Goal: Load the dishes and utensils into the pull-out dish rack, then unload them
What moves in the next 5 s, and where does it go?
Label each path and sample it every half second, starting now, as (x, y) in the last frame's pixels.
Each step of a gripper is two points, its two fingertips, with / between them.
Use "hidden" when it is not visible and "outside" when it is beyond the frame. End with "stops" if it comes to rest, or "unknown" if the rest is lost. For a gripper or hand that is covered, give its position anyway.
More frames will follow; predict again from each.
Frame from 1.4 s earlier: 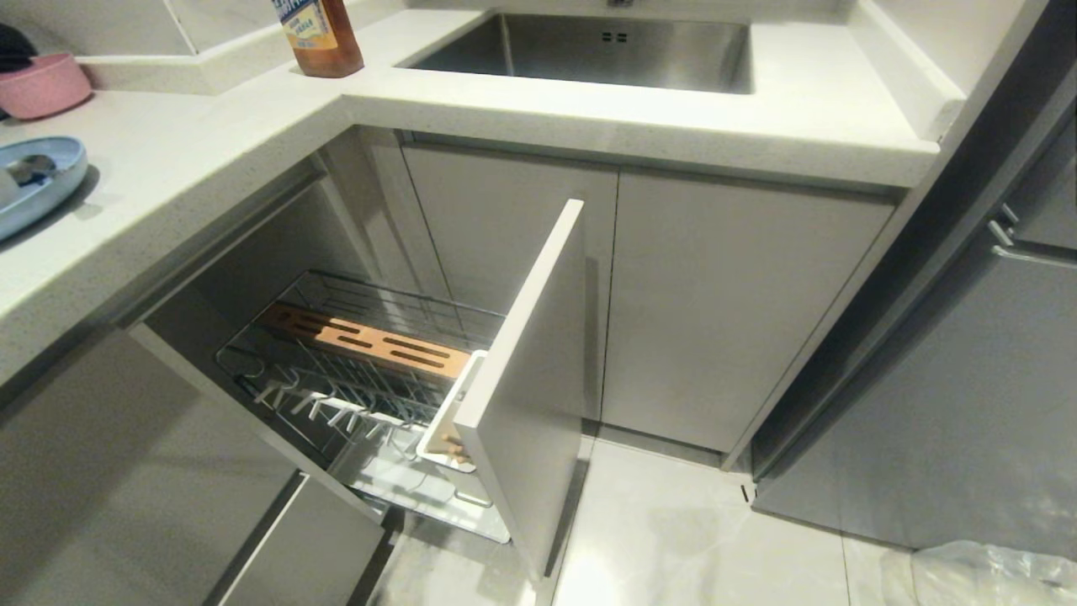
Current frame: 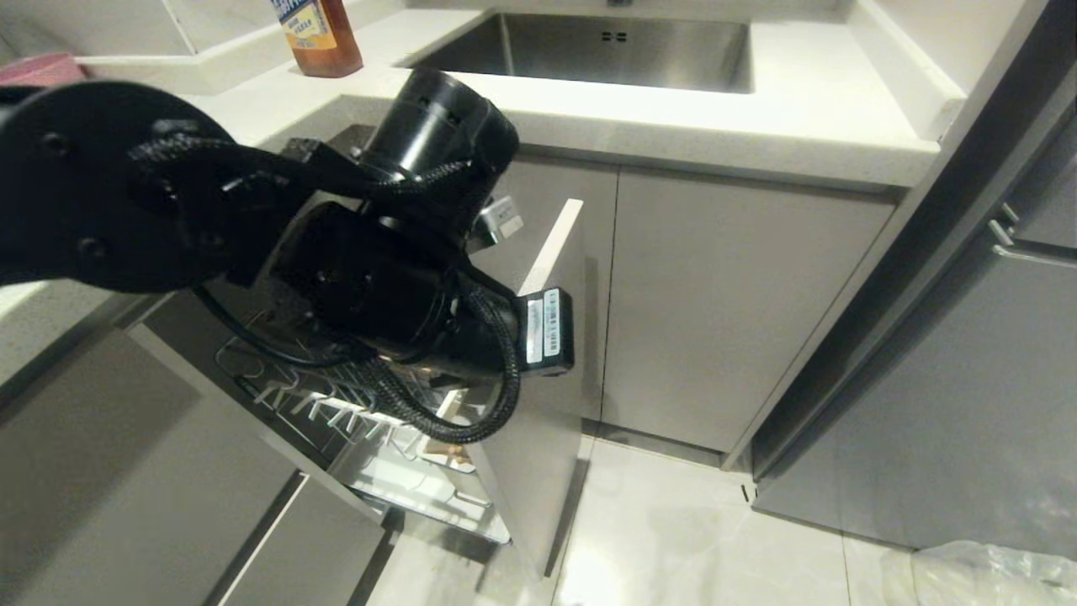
pull-out dish rack drawer with grey front: (451, 394) (427, 388) (379, 371) (331, 352) (319, 347) (307, 342) stops
robot's left gripper: (557, 371)/(558, 370) (497, 344)/(499, 344) (399, 312)/(401, 312) (277, 306)/(279, 306) (289, 302)/(291, 303) (213, 207)/(215, 207) outside outside outside outside outside

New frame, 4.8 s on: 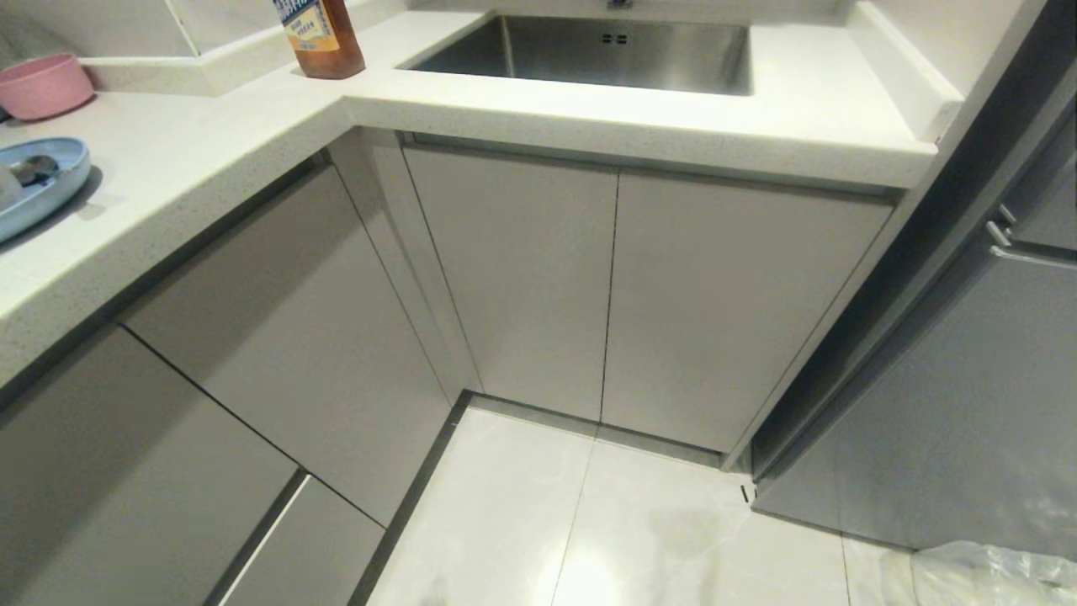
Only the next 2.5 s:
pull-out dish rack drawer with grey front: (300, 338) (309, 346) (329, 372) (349, 398) (362, 419) (370, 433)

